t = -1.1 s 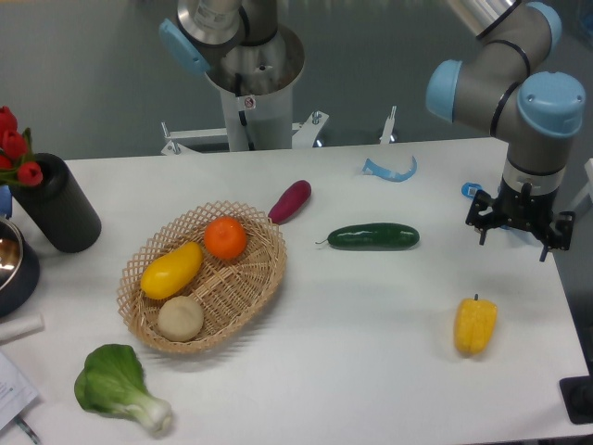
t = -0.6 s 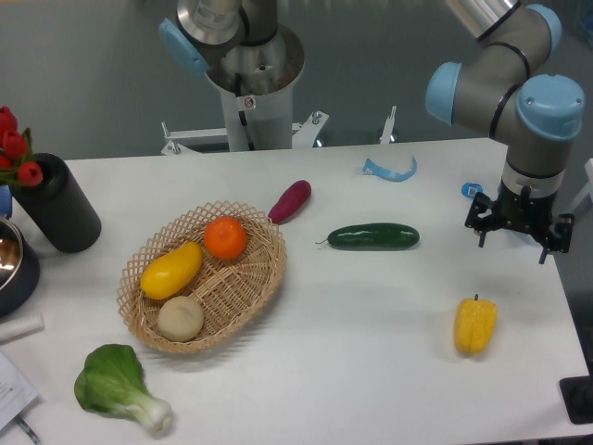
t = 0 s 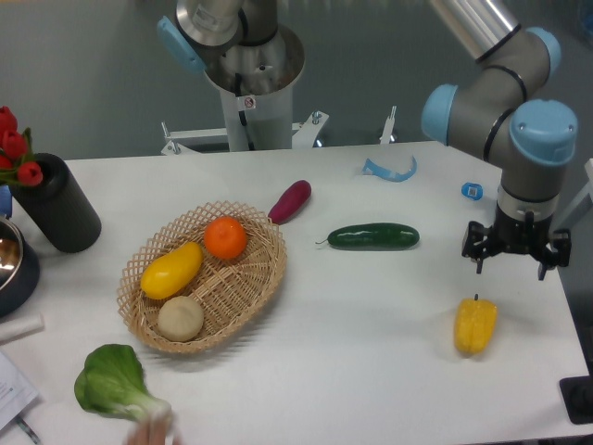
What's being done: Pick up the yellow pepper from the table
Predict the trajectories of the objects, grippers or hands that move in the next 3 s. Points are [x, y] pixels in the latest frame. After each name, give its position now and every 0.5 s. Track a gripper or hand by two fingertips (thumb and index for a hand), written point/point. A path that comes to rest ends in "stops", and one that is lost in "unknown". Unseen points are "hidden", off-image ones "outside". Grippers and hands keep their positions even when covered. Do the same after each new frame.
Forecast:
yellow pepper: [475, 326] [475, 326] [475, 326] [473, 327] [474, 324] [491, 310] [512, 294]
green bok choy: [119, 387] [119, 387] [119, 387] [147, 342] [171, 320] stops
wicker basket: [202, 277] [235, 293] [267, 309] [278, 314] stops
orange fruit: [225, 238] [250, 251] [274, 264] [283, 268] stops
yellow mango: [171, 271] [203, 289] [234, 308] [245, 314] stops
round beige bun: [181, 318] [219, 337] [258, 355] [271, 362] stops
human hand: [177, 438]/[162, 413] [175, 431]/[152, 408] [172, 424]/[142, 402] [169, 391]/[144, 366] outside outside outside
gripper: [536, 275]/[479, 270] [529, 315]/[473, 308] [514, 324]/[460, 317] [500, 330]/[448, 322] [475, 329]/[465, 327] [489, 314]/[479, 313] [521, 294]/[509, 292]

